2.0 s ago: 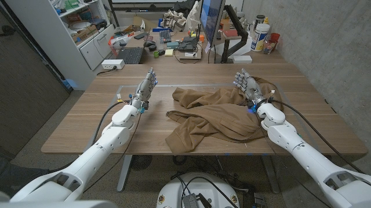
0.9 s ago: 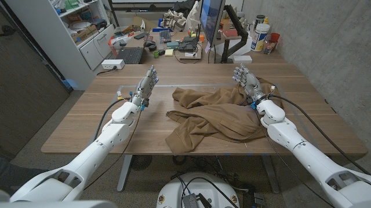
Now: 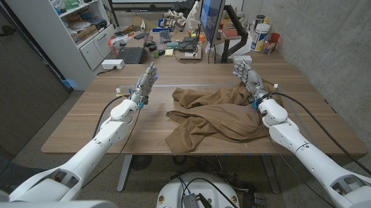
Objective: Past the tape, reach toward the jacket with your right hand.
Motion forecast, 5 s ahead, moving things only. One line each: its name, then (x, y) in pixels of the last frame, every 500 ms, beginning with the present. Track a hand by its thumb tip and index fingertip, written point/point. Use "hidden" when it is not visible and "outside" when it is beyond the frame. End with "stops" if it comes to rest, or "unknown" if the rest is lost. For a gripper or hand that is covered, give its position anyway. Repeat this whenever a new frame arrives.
right robot hand: (242, 60)/(237, 62) (242, 58)/(237, 60) (240, 55)/(234, 57) (237, 54)/(234, 50) (237, 51)/(236, 46) (242, 47)/(241, 42) (243, 44)/(242, 39) (242, 43)/(242, 37) (240, 43)/(240, 37) (238, 46)/(236, 37) (235, 50)/(233, 39)

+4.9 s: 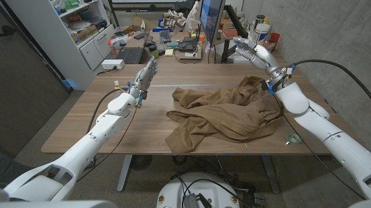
right robot hand: (236, 49)/(234, 39) (231, 54)/(229, 42) (226, 61)/(225, 47) (222, 66)/(222, 51) (219, 69)/(219, 54) (218, 72)/(218, 56) (218, 75)/(217, 60) (217, 79)/(217, 64) (216, 82)/(216, 67) (216, 84)/(215, 70) (215, 86)/(215, 73)

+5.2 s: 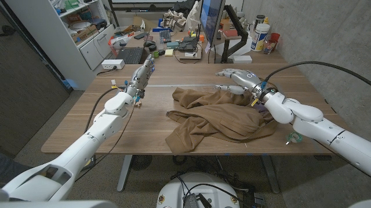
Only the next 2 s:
right robot hand: (215, 87)/(216, 74) (214, 90)/(216, 77) (215, 92)/(217, 81) (216, 93)/(218, 83) (217, 94)/(219, 85)

